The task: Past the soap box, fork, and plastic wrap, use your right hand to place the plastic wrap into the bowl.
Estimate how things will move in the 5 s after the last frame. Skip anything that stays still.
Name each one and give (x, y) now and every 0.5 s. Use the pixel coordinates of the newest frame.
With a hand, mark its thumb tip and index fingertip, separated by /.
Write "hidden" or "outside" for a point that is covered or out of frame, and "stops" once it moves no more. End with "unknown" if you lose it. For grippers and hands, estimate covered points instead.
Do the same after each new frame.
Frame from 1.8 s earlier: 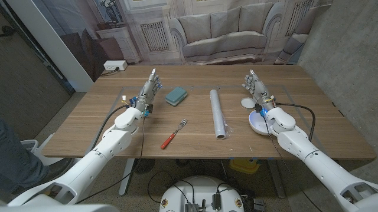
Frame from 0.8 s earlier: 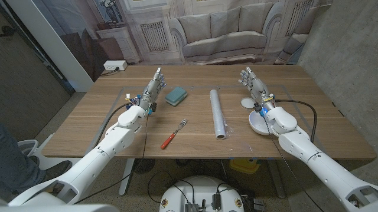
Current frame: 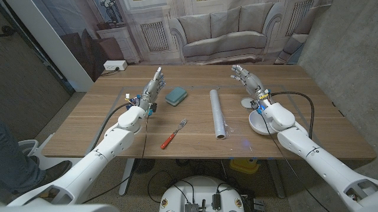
left robot hand: (160, 67)/(163, 74) (159, 68)/(162, 74) (159, 68)/(162, 75) (159, 68)/(161, 75) (159, 69)/(161, 75) (158, 69)/(160, 76) (157, 70)/(159, 77) (156, 70)/(158, 77) stops
right robot hand: (238, 66)/(233, 66) (234, 66)/(228, 64) (229, 67)/(226, 63) (226, 70)/(224, 62) (223, 72)/(221, 61) (219, 77)/(217, 62) (217, 82)/(214, 65) (217, 87)/(213, 69) (216, 90)/(211, 73) (216, 94)/(210, 77) (217, 97)/(208, 81)

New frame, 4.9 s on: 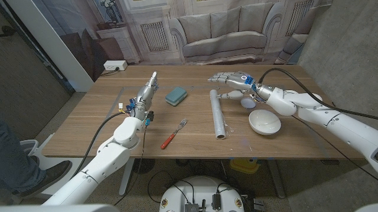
right robot hand: (217, 97)/(208, 80) (218, 99)/(207, 84) (220, 102)/(207, 89) (222, 105)/(207, 93) (222, 109)/(207, 98) (223, 112)/(206, 103) (222, 114)/(205, 107) (221, 115)/(205, 110) (220, 114)/(205, 111) stops

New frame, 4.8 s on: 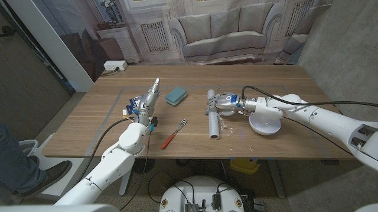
plastic wrap roll: (213, 114) (213, 115) (212, 113) (212, 108) (213, 104) (215, 101) (217, 97) (223, 95) (230, 96) (238, 99) (248, 102)
left robot hand: (158, 78)/(159, 85) (158, 78)/(159, 85) (159, 77)/(160, 84) (161, 76)/(161, 82) (163, 71)/(163, 78) (163, 67)/(164, 74) (163, 63)/(165, 70) (163, 60)/(165, 67) (163, 60)/(165, 67) (164, 59)/(166, 66) (167, 58)/(168, 65)
right robot hand: (218, 113)/(206, 112) (218, 113)/(207, 113) (217, 111)/(206, 110) (217, 107)/(205, 105) (218, 104)/(207, 100) (221, 101)/(210, 96) (223, 98)/(213, 92) (229, 96)/(217, 89) (236, 98)/(226, 90) (244, 102)/(234, 92) (253, 106)/(243, 97)

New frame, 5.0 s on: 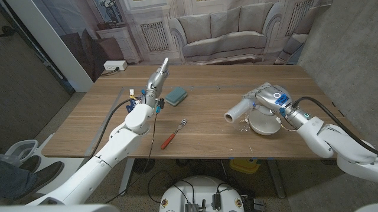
plastic wrap roll: (248, 102) (254, 107) (259, 111) (262, 114) (263, 116) (263, 116) (262, 117) stops
right robot hand: (253, 106)/(243, 97) (259, 110)/(249, 101) (264, 113)/(254, 105) (268, 117)/(257, 109) (268, 119)/(257, 110) (269, 120)/(257, 111) (267, 121)/(256, 112) (265, 122)/(255, 112) (264, 123)/(254, 112) stops

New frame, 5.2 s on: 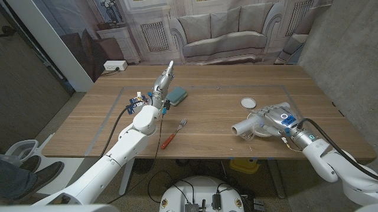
right robot hand: (262, 126)/(252, 112) (262, 128)/(251, 111) (261, 126)/(251, 109) (261, 125)/(252, 108) (262, 126)/(252, 107) (263, 126)/(253, 106) (264, 127)/(254, 105) (266, 127)/(257, 103) (267, 126)/(259, 101) (268, 124)/(260, 99) (269, 122)/(262, 96)

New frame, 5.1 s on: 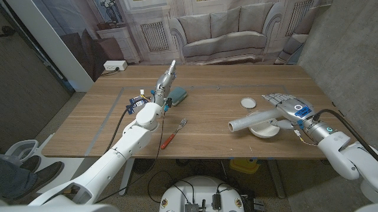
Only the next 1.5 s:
left robot hand: (174, 60)/(175, 67) (172, 59)/(173, 66) (169, 58)/(170, 65) (167, 57)/(168, 64)
right robot hand: (269, 121)/(262, 96) (267, 117)/(261, 91) (264, 113)/(260, 87) (262, 110)/(259, 82)

